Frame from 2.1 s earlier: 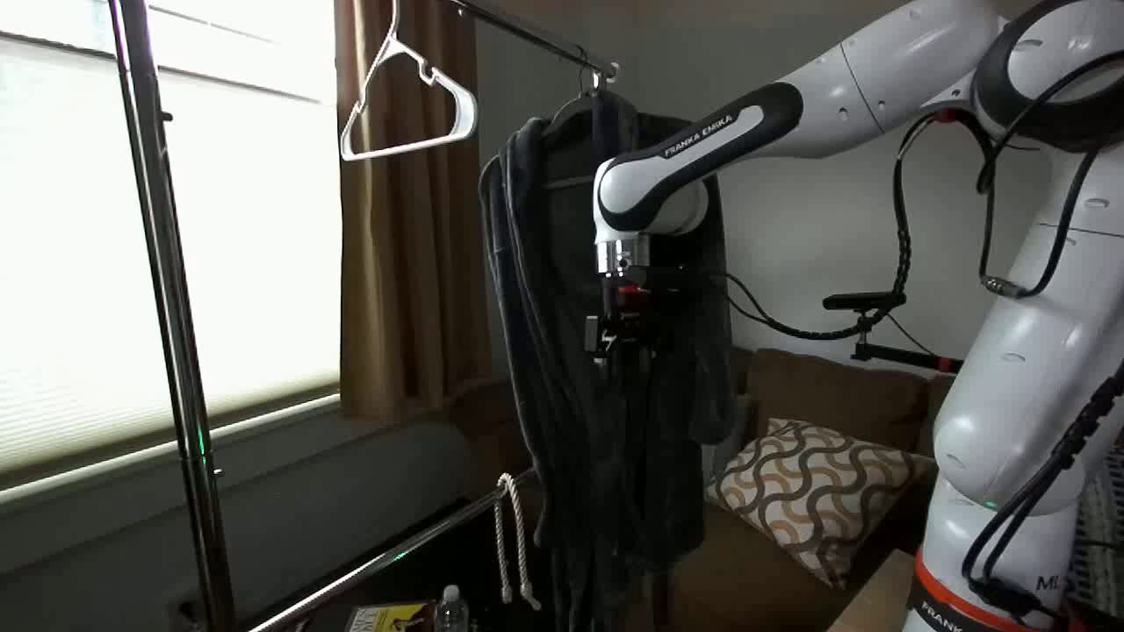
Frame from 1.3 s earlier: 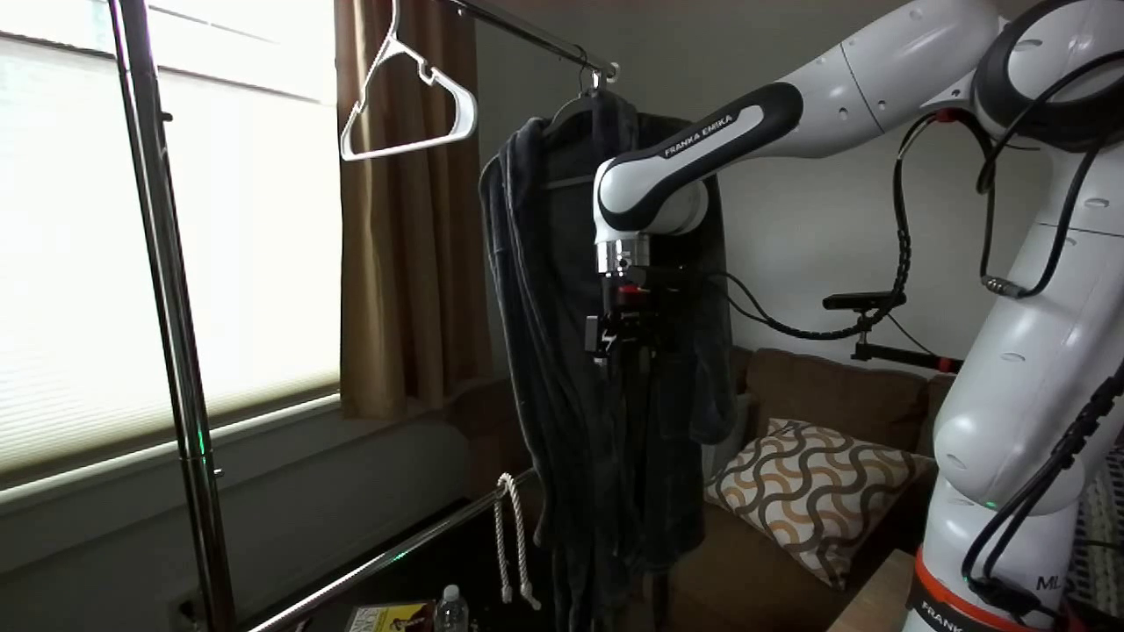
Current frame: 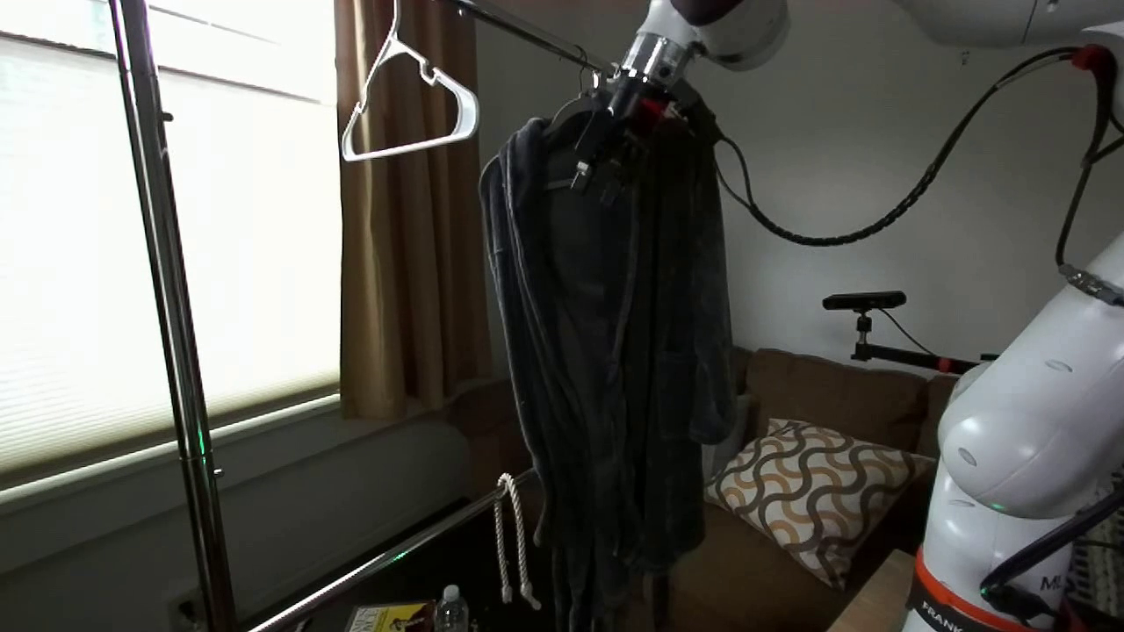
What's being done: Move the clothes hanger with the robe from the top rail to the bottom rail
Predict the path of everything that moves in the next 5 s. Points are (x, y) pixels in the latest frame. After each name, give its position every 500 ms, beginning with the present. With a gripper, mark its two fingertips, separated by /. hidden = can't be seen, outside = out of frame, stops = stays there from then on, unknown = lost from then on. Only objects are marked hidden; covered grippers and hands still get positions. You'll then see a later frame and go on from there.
gripper: (604, 205)/(578, 195) (620, 130)/(596, 114) (620, 96)/(599, 79) (664, 49)/(641, 36) (687, 92)/(661, 84) (677, 101)/(654, 97) (676, 104)/(653, 100) (671, 103)/(649, 100) (650, 114)/(634, 113) (632, 127)/(620, 125) (624, 135)/(620, 134)

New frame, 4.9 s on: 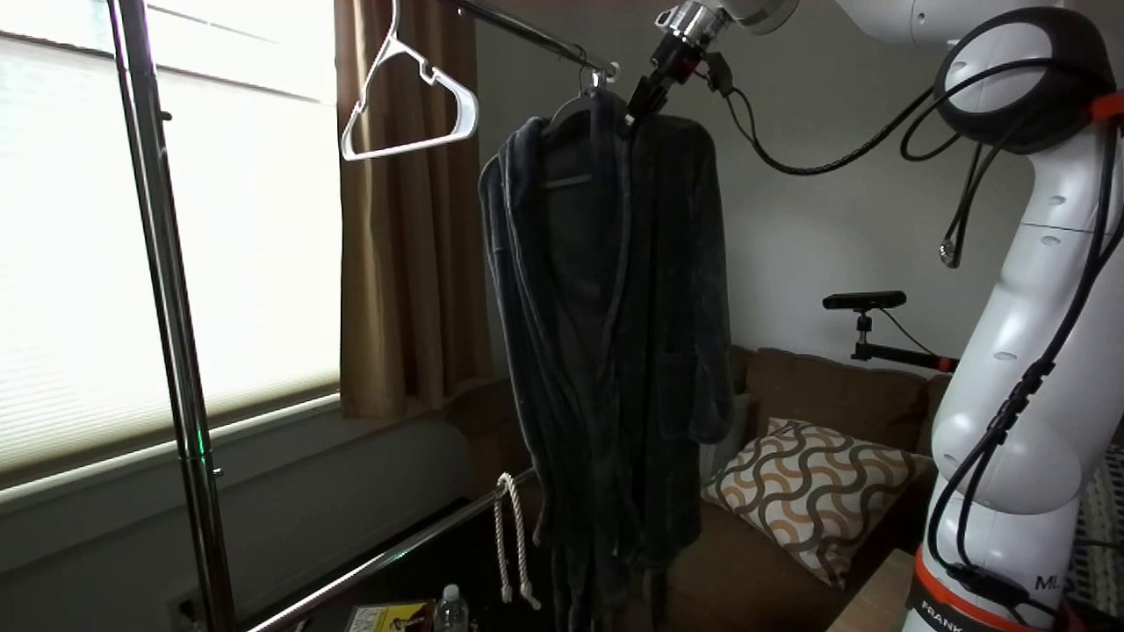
dark grey robe on hanger: (606, 348) (629, 346) (641, 323) (624, 312) (653, 355) (642, 393) (631, 431) (626, 470) (621, 507) (599, 535) (583, 560)
gripper: (626, 139)/(621, 137) (619, 117)/(617, 116) (609, 74)/(607, 72) (619, 65)/(616, 63) (632, 113)/(630, 112) (616, 198)/(615, 198) (611, 225)/(610, 224) (606, 291)/(606, 291) (605, 367)/(606, 366) (602, 402)/(603, 401) (590, 474)/(591, 474)

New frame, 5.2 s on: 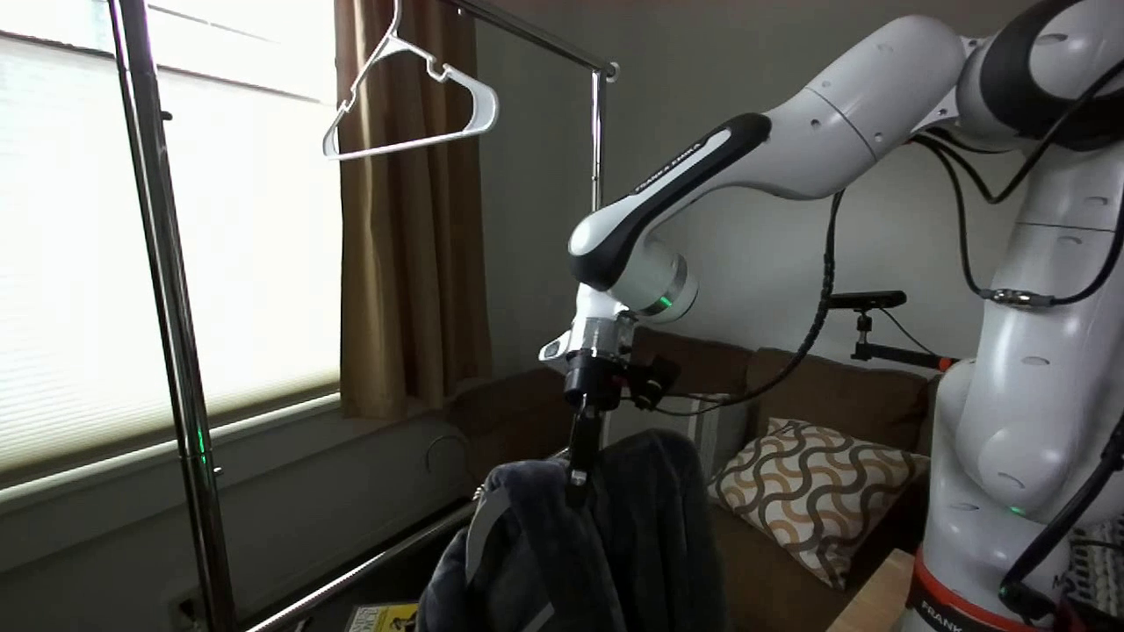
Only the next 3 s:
dark grey robe on hanger: (576, 571) (536, 591) (522, 601) (513, 610) (492, 615) (480, 621) (471, 625)
gripper: (575, 510)/(576, 509) (520, 537)/(518, 538) (513, 554)/(511, 555) (505, 587)/(502, 589) (493, 589)/(487, 592) (488, 561)/(461, 570) (524, 490)/(491, 498)

